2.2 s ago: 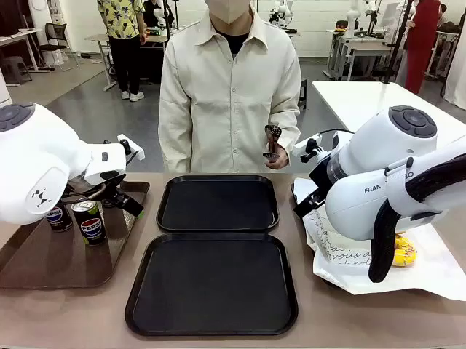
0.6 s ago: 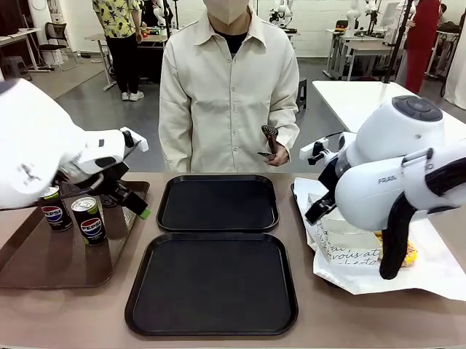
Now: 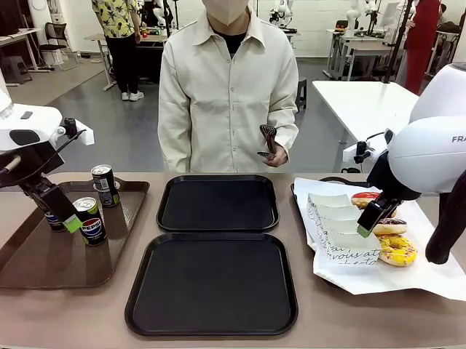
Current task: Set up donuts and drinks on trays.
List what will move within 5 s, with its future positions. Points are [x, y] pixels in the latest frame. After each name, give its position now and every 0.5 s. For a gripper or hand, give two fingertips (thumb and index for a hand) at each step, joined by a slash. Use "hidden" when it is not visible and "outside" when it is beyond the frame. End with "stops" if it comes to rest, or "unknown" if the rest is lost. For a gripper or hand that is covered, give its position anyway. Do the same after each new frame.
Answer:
red glazed donut: [369, 200] [369, 200] [369, 200] [369, 200] [369, 200] [369, 200] [369, 200] [369, 189] [363, 159] [329, 142] [287, 128]
white paper holder with script: [329, 204] [329, 204] [329, 204] [329, 204] [329, 204] [329, 204] [329, 204] [329, 204] [329, 204] [293, 190] [247, 173]
metal tongs: [269, 143] [270, 144] [271, 144] [272, 145] [293, 144] [343, 148] [385, 174] [389, 171] [365, 155] [333, 144] [302, 136]
hand on the left: outside outside outside outside outside outside outside [197, 169]/[192, 174] [264, 168]/[261, 177] [255, 161]/[254, 172] [224, 153]/[224, 165]
hand on the right: [269, 146]/[263, 161] [270, 147]/[265, 161] [272, 147]/[268, 161] [273, 148]/[269, 162] [295, 146]/[293, 161] [346, 144]/[352, 159] [380, 163]/[397, 173] [384, 163]/[399, 171] [356, 153]/[366, 162] [330, 143]/[335, 154] [305, 134]/[306, 146]
robot's left gripper: [76, 229]/[54, 211] [81, 232]/[59, 215] [55, 180]/[43, 192] outside/[1, 166] outside outside outside outside outside [15, 156]/outside [68, 174]/[32, 170]
robot's right gripper: [386, 217]/[363, 235] [381, 227]/[359, 243] [405, 205]/[408, 201] [456, 178]/outside outside outside outside stops

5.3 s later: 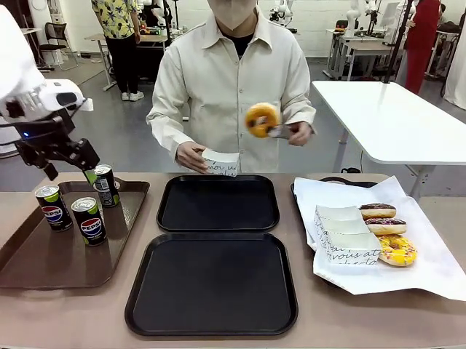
black Pepsi can: [90, 221] [90, 221] [90, 221] [90, 221] [90, 221] [90, 221] [90, 221] [90, 221] [93, 208] [115, 183] [156, 175]
red glazed donut: [262, 120] [258, 149] [253, 177] [248, 206] stops
white paper holder with script: [220, 163] [229, 180] [238, 197] [248, 214] stops
metal tongs: [282, 131] [285, 130] [288, 128] [291, 127] [280, 130] [271, 131] [266, 134] [290, 143] [356, 165] [394, 184] [389, 182]
hand on the left: [205, 148]/[206, 161] [214, 166]/[214, 180] [222, 183]/[221, 198] [230, 200]/[229, 216] [203, 145]/[201, 153] outside outside outside outside outside outside
hand on the right: [291, 129]/[289, 141] [289, 131]/[288, 143] [287, 133]/[288, 145] [285, 135]/[287, 147] [273, 137]/[276, 150] [262, 137]/[265, 151] [261, 140]/[264, 153] [293, 145]/[298, 158] [354, 157]/[370, 168] [385, 171]/[406, 180] [381, 172]/[400, 178]
robot's left gripper: [93, 182]/[58, 179] [99, 184]/[64, 183] [98, 186]/[63, 184] [92, 208]/[53, 204] [94, 208]/[55, 204] [104, 209]/[67, 209] [106, 216]/[74, 216] [97, 216]/[88, 216] [102, 210]/[80, 209] [131, 166]/[111, 163] [177, 163]/[159, 162]

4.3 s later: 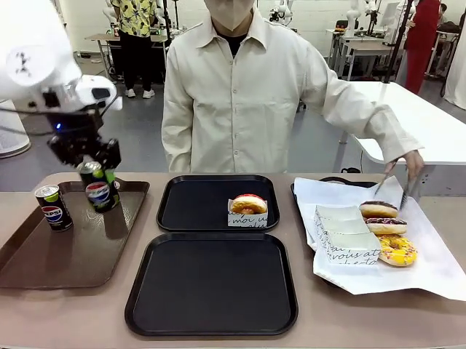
black Pepsi can: [98, 187] [139, 178] [173, 175] [176, 192] [173, 199] stops
chocolate glazed donut: [379, 211] [375, 206] [368, 193] [343, 148] [328, 138] [325, 128] [298, 123] [254, 123] [224, 134] [223, 132] [224, 123]
white paper holder with script: [338, 218] [337, 218] [336, 218] [336, 218] [335, 218] [315, 191] [280, 167] [243, 157] [220, 152] [222, 145] [226, 137]
metal tongs: [396, 185] [391, 183] [378, 175] [339, 150] [322, 145] [319, 139] [302, 134] [275, 130] [258, 132] [272, 133] [290, 132]
hand on the left: outside outside outside [238, 159]/[236, 167] [302, 188]/[298, 198] [298, 175]/[294, 187] [263, 152]/[262, 165] [228, 143]/[228, 154] [205, 138]/[208, 148] [206, 135]/[209, 144] [208, 130]/[211, 140]
hand on the right: [386, 171]/[409, 180] [383, 172]/[402, 179] [372, 168]/[387, 174] [331, 150]/[337, 159] [314, 144]/[316, 153] [313, 141]/[313, 150] [301, 135]/[300, 144] [281, 128]/[279, 137] [266, 124]/[264, 135] [272, 133]/[269, 143] [281, 145]/[277, 151]
robot's left gripper: [111, 182]/[90, 180] [164, 161]/[145, 159] [187, 172]/[169, 170] [188, 190]/[171, 187] [188, 193]/[164, 188] [184, 186]/[155, 179] [149, 200]/[119, 191] [109, 209]/[78, 201] [112, 209]/[81, 201] [45, 189]/[6, 185] [59, 185]/[21, 186]

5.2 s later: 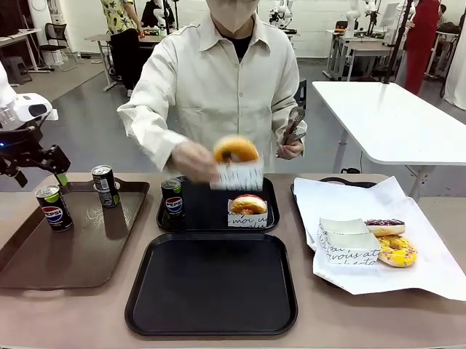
black Pepsi can: [54, 208] [54, 208] [54, 208] [54, 208] [54, 208] [54, 208] [54, 208] [55, 209] [53, 206] [67, 202] [92, 203]
chocolate glazed donut: [236, 154] [254, 270] [257, 300] stops
chocolate donut with pink sprinkles: [384, 228] [384, 228] [384, 228] [384, 228] [384, 228] [384, 228] [384, 228] [384, 228] [384, 228] [371, 196] [354, 160]
white paper holder with script: [237, 174] [252, 280] [255, 305] stops
metal tongs: [292, 131] [295, 130] [293, 130] [280, 135] [262, 135] [258, 134] [275, 137] [385, 172] [393, 206] [370, 183] [343, 158]
hand on the left: [214, 159]/[219, 174] [229, 254]/[233, 281] [224, 244]/[226, 268] [186, 131]/[185, 140] outside outside outside [191, 173]/[185, 177] [196, 171]/[188, 175] [238, 162]/[233, 170] [289, 167]/[285, 179]
hand on the right: [283, 144]/[278, 151] [286, 139]/[282, 148] [286, 135]/[282, 147] [272, 146]/[267, 155] [255, 147]/[250, 154] [252, 146]/[248, 154] [267, 148]/[264, 156] [374, 163]/[389, 175] [382, 195]/[402, 201] [360, 176]/[375, 182] [336, 154]/[344, 162]
robot's left gripper: [63, 184]/[26, 185] [69, 188]/[34, 190] [70, 192]/[34, 195] [69, 195]/[33, 197] [70, 195]/[34, 197] [67, 197]/[31, 200] [64, 199]/[43, 201] [65, 201]/[43, 203] [65, 198]/[42, 199] [65, 184]/[41, 182] [107, 198]/[86, 193]

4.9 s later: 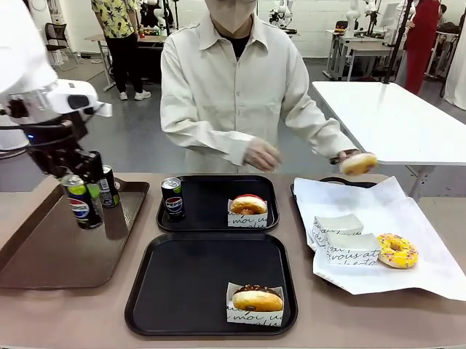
black Pepsi can: [82, 201] [133, 211] [144, 213] [161, 214] [181, 221] [164, 228] [123, 235] [119, 244] [140, 254] [156, 262] [156, 265]
chocolate donut with pink sprinkles: [358, 164] [335, 142] [308, 121] [253, 133] [220, 151] [238, 172] [248, 183] stops
white paper holder with script: [338, 230] [336, 229] [279, 165] [238, 156] [219, 162] [237, 181] [247, 191] stops
metal tongs: [348, 161] [322, 147] [307, 132] [274, 134] [260, 133] [288, 128] [296, 128] [288, 128] [280, 128] [277, 129] [293, 133]
hand on the left: [280, 155]/[277, 165] [321, 216]/[315, 234] [266, 150]/[262, 167] [223, 141]/[223, 156] [203, 152]/[206, 164] [222, 172]/[225, 182] [217, 164]/[216, 172] outside outside outside outside
hand on the right: [341, 157]/[351, 164] [315, 144]/[315, 153] [302, 137]/[301, 145] [278, 132]/[275, 142] [267, 131]/[265, 144] [283, 132]/[283, 145] [285, 130]/[287, 143] [277, 131]/[279, 144] [269, 133]/[270, 146] [266, 134]/[266, 148] [280, 134]/[281, 148]
robot's left gripper: [95, 195]/[74, 190] [146, 206]/[127, 199] [160, 210]/[141, 202] [163, 209]/[145, 202] [197, 218]/[180, 209] [190, 219]/[174, 210] [115, 229]/[101, 217] [119, 234]/[105, 222] [154, 249]/[139, 236] [166, 261]/[152, 248] [169, 266]/[152, 249]

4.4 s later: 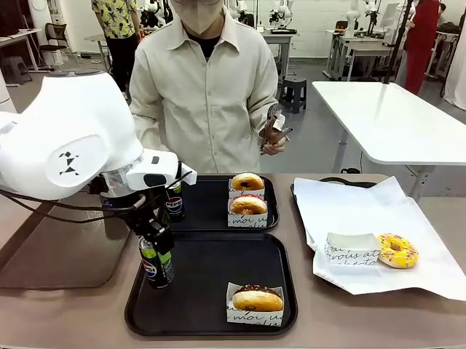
yellow sprinkled donut: [397, 251] [397, 251] [397, 251] [397, 251] [397, 251] [397, 251] [395, 250] [344, 187] [290, 157] [239, 139] [227, 133]
white paper holder with script: [353, 249] [353, 249] [353, 249] [352, 241] [253, 160] [210, 136] [204, 135] [208, 143] [213, 144] [217, 144] [227, 146]
metal tongs: [274, 129] [289, 132] [305, 136] [318, 139] [341, 168] [374, 204] [384, 219] [347, 176] [307, 150] [269, 131] [274, 128]
hand on the left: outside outside outside [338, 237]/[332, 252] [236, 159]/[239, 171] [193, 130]/[196, 142] [187, 127]/[190, 139] [192, 132]/[194, 147] [195, 132]/[199, 145] [198, 130]/[203, 140] [207, 133]/[212, 145]
hand on the right: [264, 135]/[263, 148] [278, 134]/[278, 148] [292, 134]/[292, 148] [303, 134]/[305, 149] [326, 157]/[339, 172] [351, 188]/[369, 199] [368, 208]/[381, 207] [334, 167]/[347, 172] [302, 143]/[309, 151] [272, 126]/[272, 136] [274, 128]/[271, 139]
robot's left gripper: [166, 260]/[152, 247] [168, 267]/[152, 251] [167, 257]/[144, 235] [146, 240]/[121, 220] [133, 234]/[106, 216] [135, 234]/[109, 216] [135, 234]/[109, 216] [127, 215]/[100, 205] [93, 185]/[71, 202] [89, 181]/[70, 203] [88, 172]/[70, 196]

